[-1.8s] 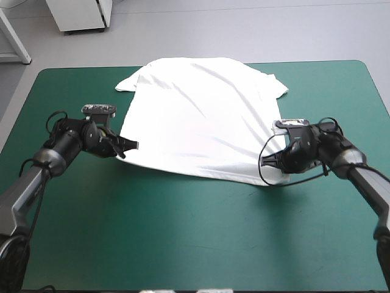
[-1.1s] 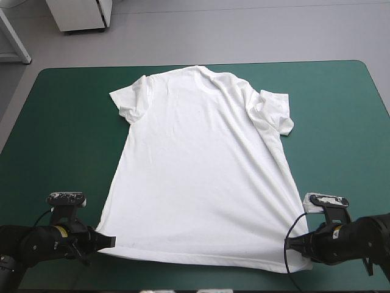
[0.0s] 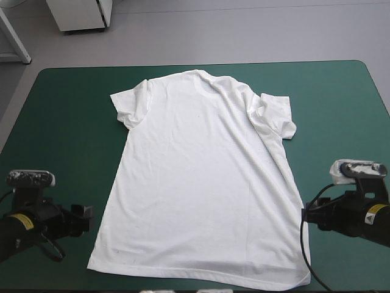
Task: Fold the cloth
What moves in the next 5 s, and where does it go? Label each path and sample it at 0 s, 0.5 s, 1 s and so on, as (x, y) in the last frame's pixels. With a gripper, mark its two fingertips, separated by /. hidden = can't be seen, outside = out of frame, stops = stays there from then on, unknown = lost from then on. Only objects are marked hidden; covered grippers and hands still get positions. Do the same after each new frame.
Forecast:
white T-shirt: (201, 183) (201, 183) (201, 183) (201, 183) (201, 183) (201, 183) (201, 183) (201, 183) (202, 180) (207, 148) (209, 109)
left gripper: (65, 226)/(90, 225) (80, 157)/(103, 157) (103, 137)/(122, 141) (113, 138)/(131, 142) (120, 142)/(137, 144) (131, 142)/(134, 142) (131, 142)/(134, 142) (131, 142)/(134, 142) (130, 132)/(133, 133) (120, 92)/(123, 93) (110, 51)/(114, 51)
right gripper: (311, 222)/(339, 223) (308, 170)/(335, 171) (297, 156)/(321, 158) (293, 153)/(316, 155) (291, 151)/(314, 153) (285, 146)/(306, 147) (273, 149)/(293, 148) (273, 158)/(290, 156) (280, 142)/(288, 142) (291, 93)/(295, 93) (297, 49)/(301, 49)

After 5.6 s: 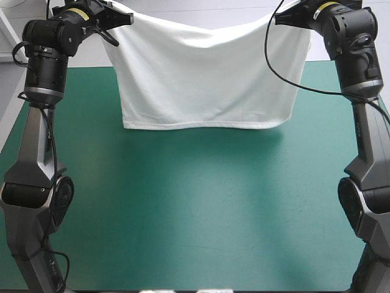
white T-shirt: (207, 74) (208, 75) (208, 118) (209, 138) (208, 160) (207, 168) stops
left gripper: (106, 17)/(110, 18) (112, 48)/(116, 49) (121, 108)/(124, 109) (118, 159)/(121, 160) (114, 194)/(117, 195) (108, 204)/(116, 204) (97, 189)/(118, 187) (94, 167)/(113, 166) (101, 163)/(115, 162) (109, 162)/(118, 162) (116, 160)/(120, 161)
right gripper: (299, 23)/(302, 23) (296, 56)/(300, 56) (287, 133)/(290, 132) (290, 177)/(293, 177) (293, 204)/(297, 204) (291, 208)/(299, 208) (288, 189)/(310, 189) (296, 157)/(320, 158) (299, 153)/(323, 153) (300, 152)/(324, 153) (302, 152)/(326, 153)

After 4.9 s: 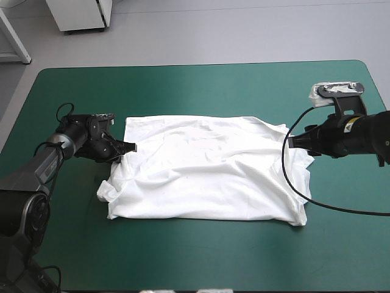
left gripper: (116, 161)/(120, 161) (121, 148)/(124, 149) (148, 151)/(151, 152) (160, 162)/(170, 164) (153, 163)/(171, 167) (140, 151)/(158, 154) (129, 148)/(147, 149) (116, 146)/(136, 147) (107, 145)/(127, 145) stops
right gripper: (302, 152)/(326, 153) (302, 152)/(326, 153) (302, 152)/(327, 153) (303, 151)/(327, 152) (302, 150)/(326, 151) (303, 147)/(324, 149) (307, 151)/(326, 153) (304, 157)/(321, 159) (298, 158)/(310, 158) (282, 144)/(286, 143) (255, 154)/(258, 153)

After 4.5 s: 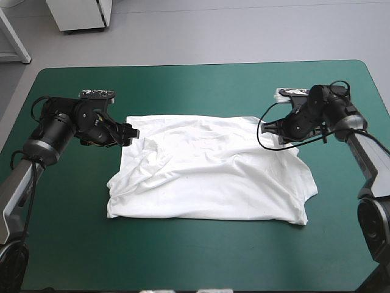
left gripper: (107, 145)/(127, 145) (107, 145)/(127, 145) (106, 149)/(126, 149) (105, 168)/(125, 169) (105, 193)/(124, 195) (104, 211)/(122, 212) (115, 212)/(123, 213) (119, 212)/(123, 213) (120, 212)/(123, 212) (120, 202)/(124, 203) (121, 193)/(125, 193)
right gripper: (281, 143)/(285, 142) (252, 155)/(256, 154) (241, 153)/(251, 152) (262, 149)/(282, 147) (283, 166)/(305, 164) (293, 183)/(316, 182) (292, 185)/(314, 185) (292, 199)/(313, 199) (293, 218)/(312, 218) (295, 209)/(309, 209) (297, 200)/(306, 200)

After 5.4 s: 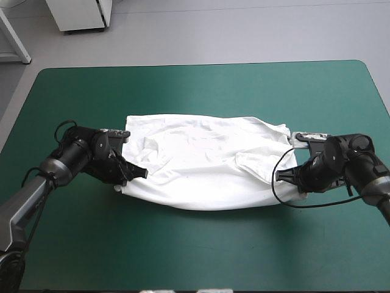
white T-shirt: (210, 161) (210, 136) (211, 131) stops
left gripper: (122, 184)/(126, 185) (130, 126)/(133, 127) (137, 112)/(140, 113) (138, 115)/(141, 116) (135, 108)/(144, 109) (131, 98)/(147, 98) (166, 113)/(176, 113) (199, 130)/(203, 131) (202, 136)/(205, 137) stops
right gripper: (299, 192)/(303, 192) (296, 132)/(300, 132) (289, 116)/(293, 116) (286, 120)/(289, 120) (285, 115)/(294, 115) (285, 107)/(302, 107) (301, 98)/(320, 99) (314, 96)/(333, 98) (307, 110)/(325, 114) (293, 121)/(308, 124) (278, 135)/(291, 130)

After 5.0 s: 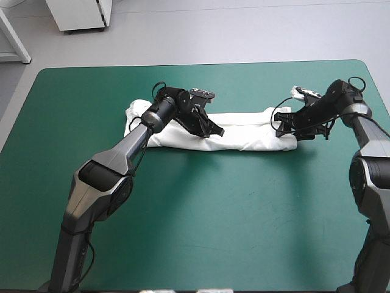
white T-shirt: (209, 130) (205, 125) (201, 120) (193, 120) (184, 121) (174, 123) (167, 125) stops
left gripper: (202, 136)/(205, 137) (203, 137)/(206, 137) (203, 137)/(206, 138) (164, 147)/(167, 148) (116, 159)/(119, 159) (102, 174)/(105, 175) (96, 186)/(99, 187) (96, 186)/(99, 187) (98, 185)/(101, 185) (99, 183)/(102, 184) (101, 181)/(104, 182)
right gripper: (277, 136)/(291, 130) (267, 121)/(276, 117) (257, 106)/(260, 105) (236, 104)/(239, 103) (213, 104)/(216, 103) (179, 115)/(182, 114) (152, 124)/(158, 123) (156, 117)/(170, 115) (168, 114)/(181, 113) (179, 126)/(191, 123) (189, 138)/(200, 134)

